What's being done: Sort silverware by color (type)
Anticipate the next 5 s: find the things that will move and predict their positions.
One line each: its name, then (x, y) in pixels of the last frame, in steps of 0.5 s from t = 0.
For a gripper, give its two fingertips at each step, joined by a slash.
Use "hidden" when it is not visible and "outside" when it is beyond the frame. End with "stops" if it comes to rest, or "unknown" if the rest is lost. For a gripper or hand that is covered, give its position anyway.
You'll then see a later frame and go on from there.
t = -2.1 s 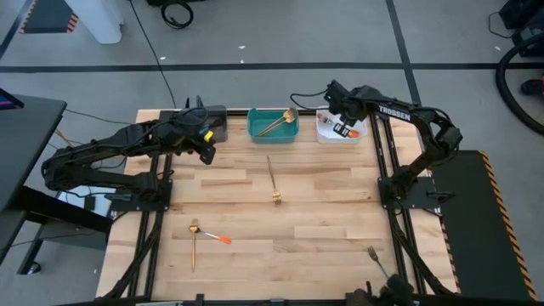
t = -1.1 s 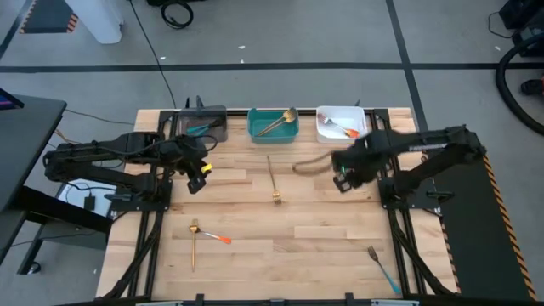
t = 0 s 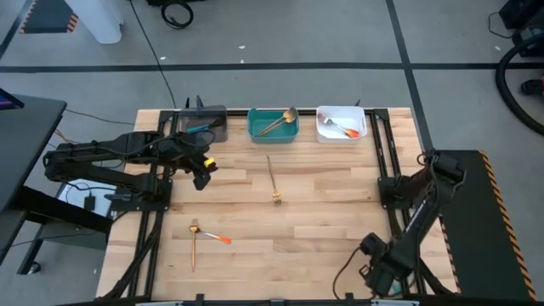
blue-handled fork: (383, 269) (383, 269) (383, 269) hidden (383, 269) (383, 269) (383, 268) (381, 264) (379, 261) (377, 258) (375, 257)
robot's right gripper: (383, 265)/(387, 261) (383, 264)/(387, 261) (382, 269)/(386, 265) (379, 278)/(384, 274) (382, 266)/(386, 262) (380, 266)/(384, 262) (376, 266)/(380, 263) (379, 257)/(383, 254) (385, 253)/(389, 249) (386, 255)/(387, 255) (371, 249)/(372, 248)

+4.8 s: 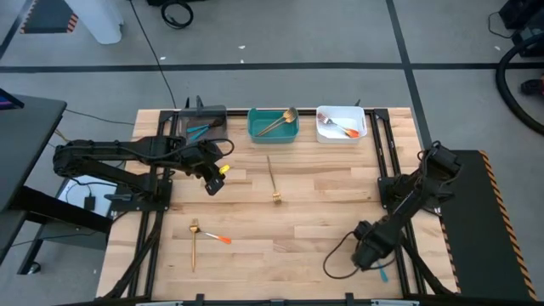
blue-handled fork: (375, 258) (374, 257) (374, 257) (374, 257) (373, 256) (345, 233) (301, 192) (280, 152) (278, 138) (276, 133) (270, 124)
robot's left gripper: (222, 171)/(224, 175) (222, 171)/(224, 175) (222, 171)/(224, 175) (222, 171)/(224, 175) (222, 172)/(224, 175) (222, 171)/(224, 175) (246, 157)/(248, 161) (258, 142)/(261, 146) (270, 141)/(272, 144) (278, 141)/(280, 145) (276, 135)/(277, 135)
robot's right gripper: (377, 252)/(378, 252) (370, 249)/(371, 248) (371, 257)/(374, 255) (368, 255)/(373, 252) (370, 252)/(370, 251) (351, 248)/(351, 248) (300, 186)/(300, 186) (281, 139)/(281, 139) (278, 127)/(278, 127) stops

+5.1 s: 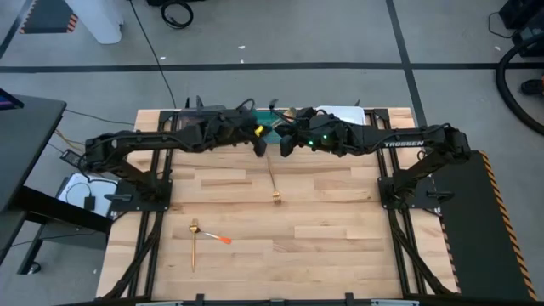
blue-handled fork: (269, 122) (200, 122) (201, 131) stops
robot's left gripper: (273, 130)/(273, 130) (208, 123)/(208, 124) (197, 126)/(198, 127) (193, 133)/(196, 136) (197, 172)/(201, 174) (190, 209)/(195, 210) (186, 227)/(191, 228) (195, 236)/(199, 237) (194, 235)/(199, 236) (191, 234)/(195, 235) (191, 238)/(194, 238)
robot's right gripper: (276, 127)/(278, 125) (280, 116)/(284, 113) (288, 103)/(292, 99) (286, 103)/(290, 100) (290, 99)/(294, 95) (289, 107)/(292, 104) (285, 127)/(288, 123) (280, 144)/(283, 140) (279, 152)/(282, 148) stops

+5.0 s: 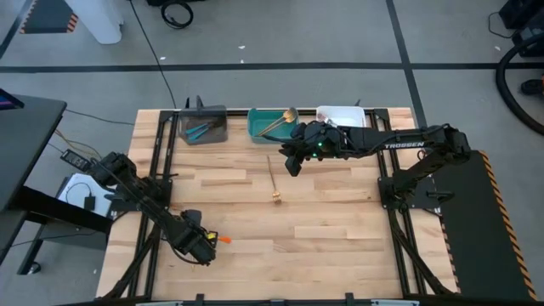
gold spoon: hidden (205, 229) (219, 194) (242, 136) (253, 106) (253, 102) (261, 103) (274, 114) (275, 124) stops
robot's left gripper: (191, 238)/(194, 238) (196, 237)/(196, 237) (227, 173)/(227, 173) (252, 113)/(253, 114) (255, 94)/(256, 94) (256, 93)/(256, 93) (256, 91)/(259, 93) (237, 99)/(241, 102) (227, 110)/(231, 113) (221, 148)/(223, 153) (215, 185)/(215, 190)
robot's right gripper: (279, 151)/(282, 146) (279, 151)/(282, 147) (274, 152)/(276, 147) (271, 133)/(273, 128) (262, 115)/(265, 110) (255, 110)/(258, 105) (261, 104)/(261, 103) (280, 118)/(280, 117) (283, 121)/(283, 118) (291, 98)/(292, 94) (303, 96)/(306, 93)

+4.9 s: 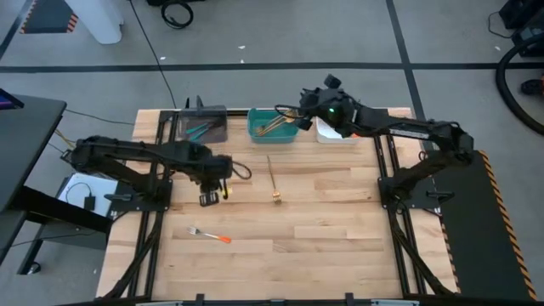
orange-handled fork: (211, 235) (211, 235) (211, 235) (212, 233) (214, 231) (243, 186) (276, 121) (285, 105) (284, 102) (284, 105) (317, 108)
robot's left gripper: (215, 179)/(216, 185) (203, 208)/(203, 214) (205, 225)/(204, 231) (205, 230)/(204, 235) (206, 231)/(206, 231) (236, 193)/(236, 193) (275, 122)/(275, 123) (283, 111)/(283, 112) (281, 107)/(281, 107) stops
robot's right gripper: (301, 93)/(304, 89) (306, 116)/(309, 113) (302, 138)/(304, 134) (301, 142)/(303, 139) (302, 142)/(304, 138) (300, 135)/(303, 133) (296, 130)/(297, 126) (287, 108)/(288, 105) (284, 104)/(286, 101) (280, 100)/(281, 99) (292, 97)/(293, 96)

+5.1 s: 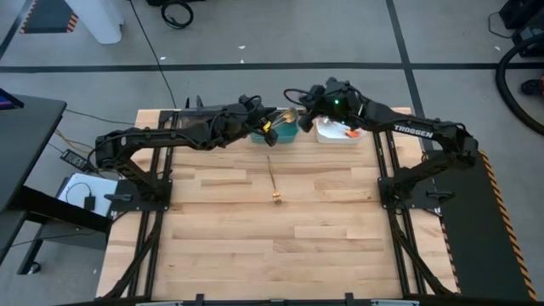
orange-handled fork: (323, 109) (329, 118) (335, 126) stops
robot's left gripper: (277, 108)/(280, 112) (276, 121)/(279, 125) (277, 126)/(279, 130) (276, 134)/(277, 138) (281, 160)/(280, 165) (275, 173)/(272, 177) (276, 175)/(273, 178) (277, 174)/(274, 177) (269, 176)/(268, 177) (276, 169)/(274, 171) (276, 174)/(273, 177)
robot's right gripper: (298, 97)/(299, 96) (330, 115)/(330, 114) (342, 120)/(343, 117) (353, 110)/(355, 105) (348, 105)/(352, 101) (344, 108)/(348, 105) stops

